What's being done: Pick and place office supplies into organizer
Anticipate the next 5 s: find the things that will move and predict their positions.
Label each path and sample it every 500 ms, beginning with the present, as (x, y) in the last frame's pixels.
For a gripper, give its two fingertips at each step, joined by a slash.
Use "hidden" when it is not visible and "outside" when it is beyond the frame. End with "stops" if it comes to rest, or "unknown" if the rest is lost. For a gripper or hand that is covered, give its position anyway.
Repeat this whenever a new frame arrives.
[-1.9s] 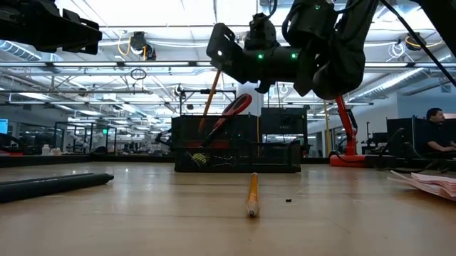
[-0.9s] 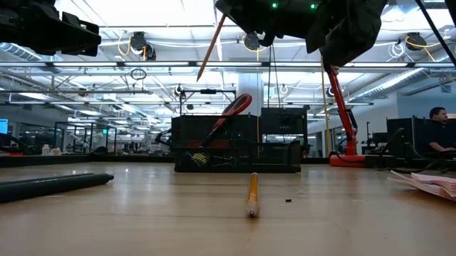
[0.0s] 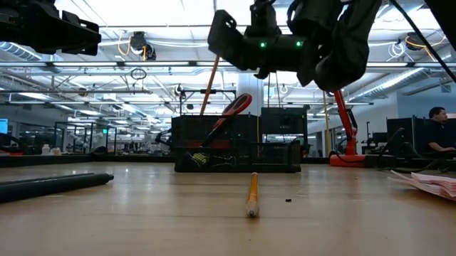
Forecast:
yellow pencil: (209, 87) (210, 103) (207, 116) (208, 119) (204, 114) (207, 113) (209, 111) (211, 111) (208, 109) (211, 86) (202, 93)
robot's right gripper: (212, 48)/(212, 49) (211, 70)/(212, 71) (211, 80)/(211, 80) (208, 90)/(209, 90) (211, 88)/(212, 89) (212, 82)/(213, 83) (212, 58)/(213, 58) (211, 75)/(212, 76) (211, 81)/(212, 81) (212, 41)/(212, 41) (178, 46)/(179, 46)

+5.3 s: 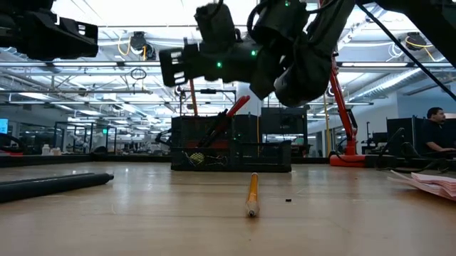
yellow pencil: (194, 98) (201, 111) (201, 115) (203, 122) (202, 124) (200, 117) (204, 127) stops
robot's left gripper: (96, 47)/(93, 47) (93, 49)/(89, 49) (93, 49)/(89, 49) (93, 49)/(89, 48) (93, 47)/(90, 47) (91, 49)/(88, 48) (91, 48)/(87, 48) (91, 48)/(87, 48) (91, 48)/(87, 48) (90, 49)/(87, 49) (97, 63)/(94, 62)
robot's right gripper: (182, 56)/(182, 56) (196, 75)/(196, 75) (202, 83)/(203, 83) (197, 92)/(198, 91) (197, 96)/(197, 96) (190, 90)/(191, 90) (191, 107)/(191, 107) (192, 115)/(194, 115) (182, 108)/(192, 107) (181, 14)/(187, 16) (241, 15)/(241, 15)

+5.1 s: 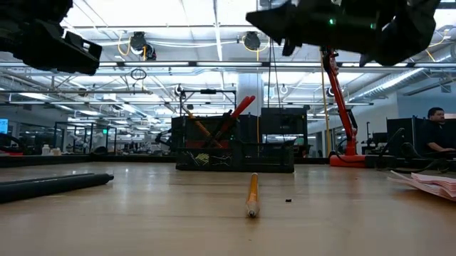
robot's left gripper: (97, 65)/(93, 64) (120, 80)/(116, 79) (127, 90)/(123, 89) (126, 112)/(120, 112) (136, 108)/(131, 107) (101, 156)/(97, 155) (90, 66)/(87, 64) (94, 45)/(94, 44) (71, 86)/(71, 86) (46, 124)/(49, 120) (69, 150)/(86, 150)
robot's right gripper: (245, 15)/(245, 15) (249, 35)/(249, 35) (249, 34)/(249, 34) (251, 58)/(251, 58) (252, 55)/(252, 55) (251, 55)/(251, 55) (261, 41)/(261, 41) (332, 0)/(332, 0) (331, 3)/(330, 4) (327, 13)/(327, 14) (329, 10)/(329, 10)

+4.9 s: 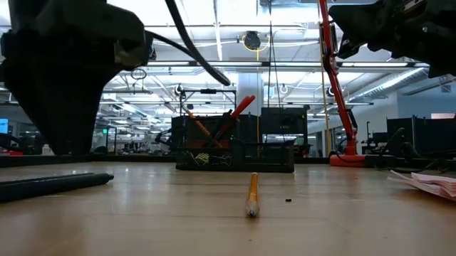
black pen: (40, 181) (40, 181) (38, 181) (37, 181) (37, 181) (37, 181) (37, 181) (38, 181) (37, 181) (44, 176) (84, 148)
robot's left gripper: (65, 150)/(83, 150) (74, 155)/(88, 157) (70, 179)/(81, 181) (65, 185)/(69, 188) (78, 168)/(79, 171) (73, 151)/(71, 157) (79, 155)/(79, 159) (60, 175)/(59, 183) (57, 190)/(52, 198) (63, 192)/(60, 195) (142, 116)/(143, 117)

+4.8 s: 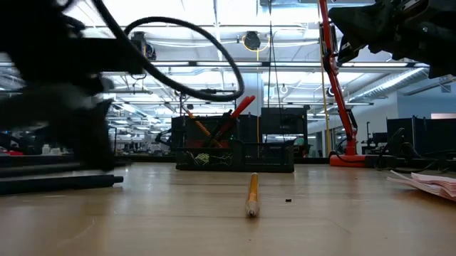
black pen: (57, 169) (124, 118) (191, 67) (224, 81) (223, 119) (219, 130) (218, 133) stops
robot's left gripper: (109, 165)/(107, 169) (169, 47)/(172, 48) (216, 7)/(217, 5) (237, 60)/(238, 59) (239, 99)/(239, 99) (235, 108)/(236, 107) (232, 114)/(234, 111) (216, 55)/(219, 52) (139, 48)/(135, 32) (115, 58)/(103, 37) (96, 133)/(91, 128)

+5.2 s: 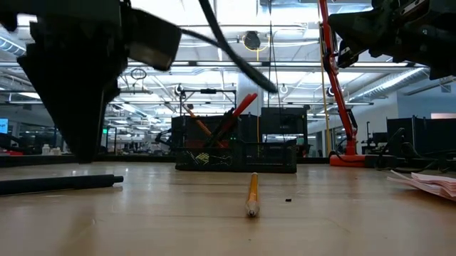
black pen: (51, 184) (51, 184) (47, 183) (115, 168) (217, 53) (229, 76) (220, 86) (213, 100) (217, 122) (217, 125) (212, 134)
robot's left gripper: (95, 153)/(90, 153) (82, 196)/(77, 204) (78, 206)/(74, 209) (172, 158)/(170, 160) (240, 33)/(240, 33) (242, 49)/(242, 48) (228, 73)/(229, 72) (223, 75)/(223, 74) (228, 103)/(228, 103) (228, 105)/(229, 104) (227, 85)/(229, 83)

